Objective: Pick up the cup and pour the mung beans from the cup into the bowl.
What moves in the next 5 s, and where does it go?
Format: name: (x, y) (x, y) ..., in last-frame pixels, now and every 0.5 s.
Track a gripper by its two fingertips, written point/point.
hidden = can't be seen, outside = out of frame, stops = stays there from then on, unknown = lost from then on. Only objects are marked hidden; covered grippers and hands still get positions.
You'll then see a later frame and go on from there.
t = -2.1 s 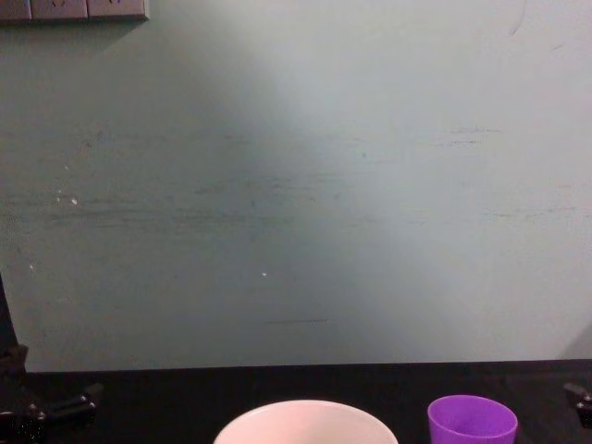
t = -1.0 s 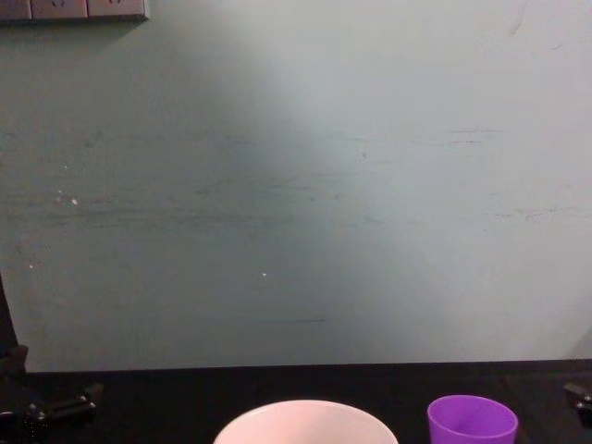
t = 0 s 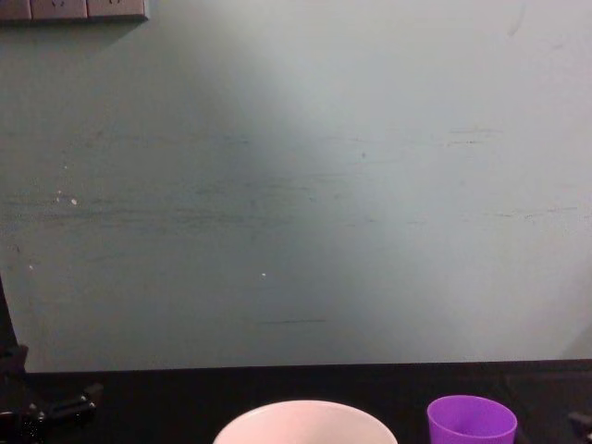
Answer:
purple plastic cup: (471, 437) (471, 437) (471, 437) (471, 437) (468, 437) (471, 412) (475, 376) (476, 359) stops
robot's right gripper: (577, 425)/outside outside/(566, 427) outside/(512, 429) outside/(485, 422) outside/(477, 428) (431, 419)/(476, 394) (438, 356)/(483, 336) (437, 351)/(483, 332) stops

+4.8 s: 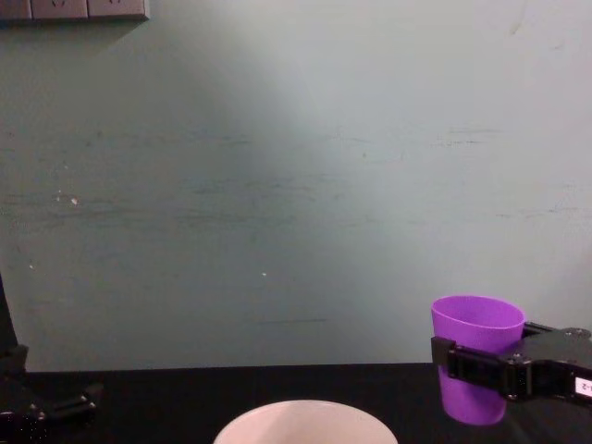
purple plastic cup: (476, 359) (476, 359) (476, 359) (476, 359) (476, 359) (476, 359) (467, 353) (440, 334) (402, 330) (368, 341) (350, 353)
robot's right gripper: (437, 350)/(483, 332) (437, 350)/(483, 332) (437, 350)/(483, 331) (437, 350)/(483, 332) (437, 350)/(483, 332) (437, 350)/(483, 331) (429, 351)/(475, 326) (409, 349)/(450, 303) (381, 359)/(408, 297) (359, 377)/(372, 307) (346, 387)/(346, 314)

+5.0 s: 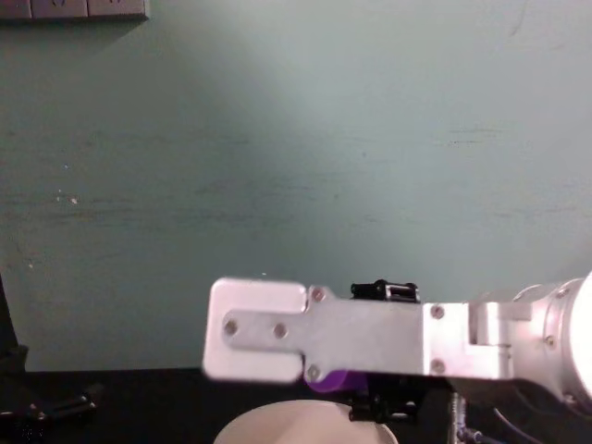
purple plastic cup: (350, 353) (340, 361) (339, 365) stops
robot's right gripper: (346, 387)/(346, 314) (343, 398)/(331, 325) (341, 404)/(323, 333) (340, 409)/(320, 338) (341, 407)/(320, 337) (342, 408)/(320, 338) (343, 407)/(319, 338) (344, 405)/(318, 337) (345, 405)/(316, 337) (347, 401)/(313, 337) (345, 397)/(303, 338)

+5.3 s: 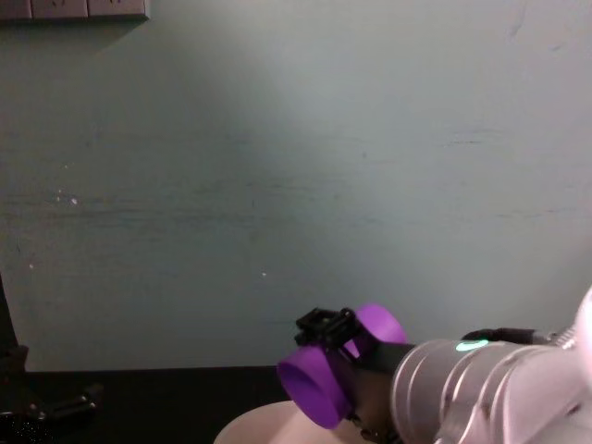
purple plastic cup: (339, 367) (373, 328) (418, 319) (452, 350) (460, 398) (460, 417) (458, 423) stops
robot's right gripper: (347, 397)/(309, 335) (362, 364)/(368, 291) (392, 344)/(428, 287) (416, 352)/(464, 324) (422, 395)/(468, 376) (422, 418)/(466, 400) (413, 424)/(475, 399) (420, 351)/(482, 330) (510, 311)/(575, 294) (535, 391)/outside (533, 391)/outside

